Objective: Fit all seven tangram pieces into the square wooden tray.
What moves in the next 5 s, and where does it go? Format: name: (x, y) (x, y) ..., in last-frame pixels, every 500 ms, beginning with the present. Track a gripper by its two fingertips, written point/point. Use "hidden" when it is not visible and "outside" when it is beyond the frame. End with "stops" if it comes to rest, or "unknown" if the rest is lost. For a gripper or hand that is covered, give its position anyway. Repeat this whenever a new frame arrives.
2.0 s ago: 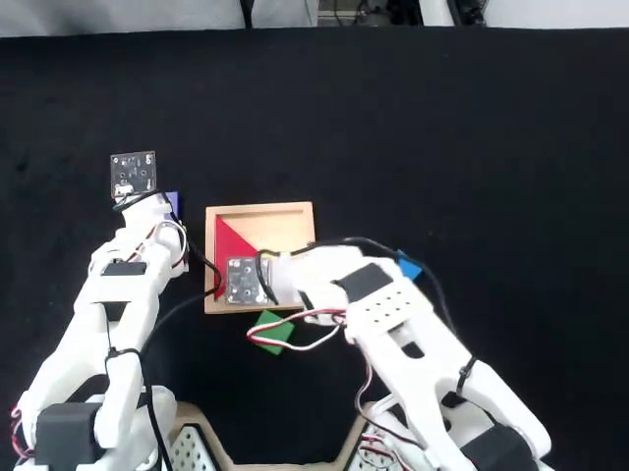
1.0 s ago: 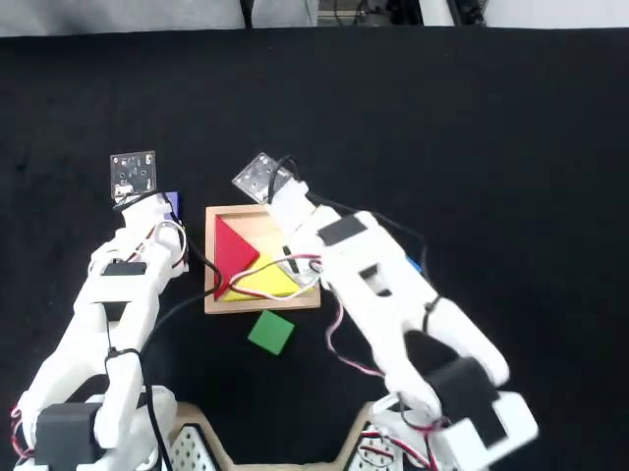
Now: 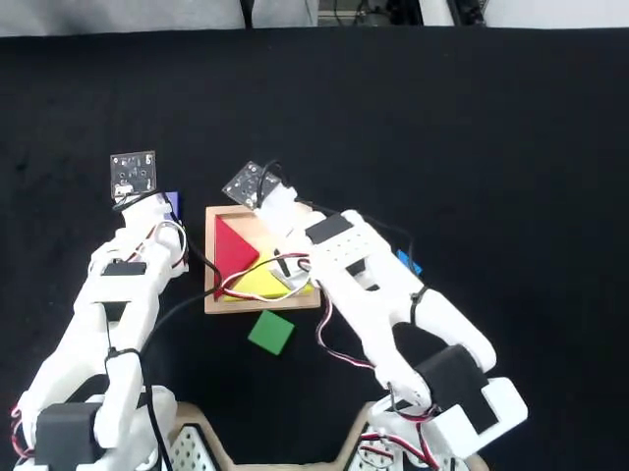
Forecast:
right gripper: (285, 258)/(294, 250) (282, 256)/(291, 248) (283, 255)/(291, 248) (285, 256)/(294, 248) (269, 250)/(278, 242) (254, 244)/(262, 236) (278, 231)/(286, 224) (298, 222)/(307, 215) (310, 223)/(319, 216) (304, 235)/(313, 227) (306, 233)/(316, 225)

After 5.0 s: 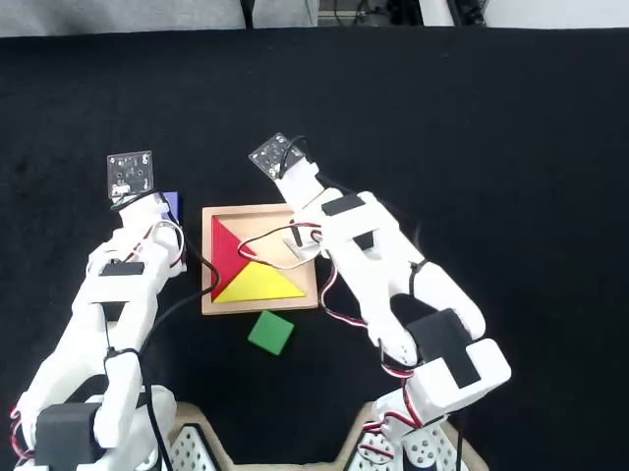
left gripper: (142, 253)/(153, 252) (142, 253)/(153, 252) (128, 255)/(140, 253) (77, 234)/(88, 234) (94, 222)/(115, 224) (114, 211)/(140, 208) (127, 215)/(150, 198) (130, 234)/(149, 199) (132, 238)/(153, 199) (129, 236)/(149, 200) (138, 237)/(157, 200)
right gripper: (306, 233)/(316, 225) (308, 235)/(317, 227) (319, 233)/(329, 226) (323, 230)/(333, 223) (331, 227)/(341, 221) stops

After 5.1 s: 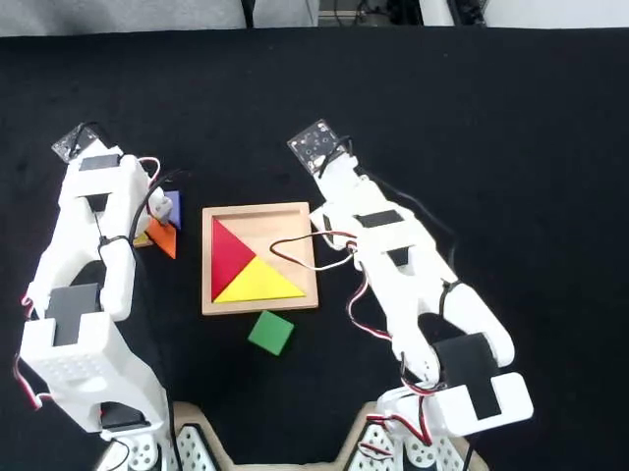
orange parallelogram: (159, 233) (161, 231) (160, 234) (160, 234) (161, 234) (161, 234) (164, 238) (172, 248) (179, 256) stops
left gripper: (141, 237)/(159, 200) (143, 235)/(161, 198) (141, 238)/(165, 200) (143, 238)/(168, 200) (144, 243)/(169, 205) (146, 249)/(170, 212) (149, 253)/(176, 220) (156, 255)/(189, 230) (161, 256)/(199, 238) (156, 248)/(199, 234) (145, 244)/(185, 230)

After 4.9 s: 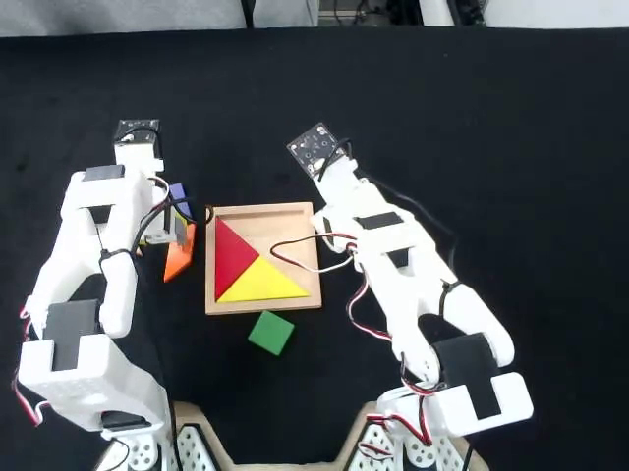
orange parallelogram: (180, 253) (183, 255) (184, 255) (190, 257) (194, 259) (179, 265) (164, 268) (161, 269) (158, 268) (168, 263) (218, 246)
left gripper: (143, 243)/(183, 230) (154, 248)/(195, 234) (159, 249)/(200, 235) (158, 245)/(201, 234) (155, 245)/(202, 238) (153, 246)/(199, 247) (140, 242)/(180, 256) (136, 246)/(172, 266) (142, 252)/(176, 265) (155, 251)/(184, 261) (203, 239)/(231, 240)
right gripper: (335, 228)/(345, 222) (335, 228)/(345, 222) (335, 228)/(345, 222) (335, 228)/(345, 222) (335, 228)/(345, 222) (335, 228)/(345, 222) (335, 228)/(345, 222) (335, 228)/(345, 222) (335, 228)/(345, 222) (341, 226)/(351, 221) (370, 218)/(381, 215)

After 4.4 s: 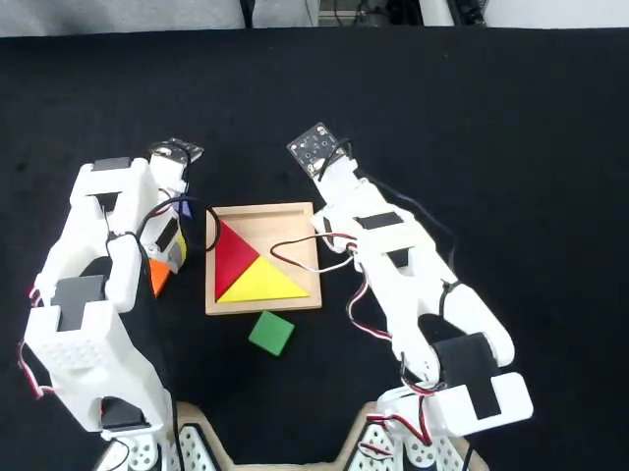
orange parallelogram: (158, 267) (208, 250) (257, 233) (280, 234) (287, 247) (292, 254) (297, 261) (298, 271) stops
left gripper: (145, 253)/(174, 265) (194, 241)/(222, 244) (242, 229)/(270, 223) (265, 232)/(292, 223) (273, 242)/(299, 237) (279, 247)/(305, 245) (283, 253)/(310, 251) (281, 261)/(317, 258) (280, 261)/(324, 254) (283, 265)/(329, 258) (286, 271)/(333, 263)
right gripper: (335, 228)/(345, 222) (364, 220)/(375, 216) (393, 212)/(405, 210) (405, 209)/(417, 208) (410, 208)/(421, 207) stops

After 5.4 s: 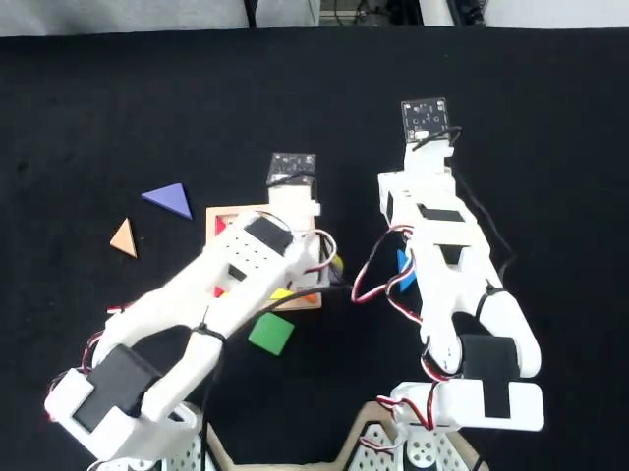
left gripper: (288, 275)/(336, 268) (291, 278)/(337, 277) (288, 269)/(337, 265) (281, 254)/(338, 238) (277, 251)/(336, 235) (278, 253)/(335, 237) (280, 254)/(333, 239) (281, 255)/(332, 241) (277, 242)/(330, 224) (281, 244)/(332, 227) (288, 250)/(338, 235)

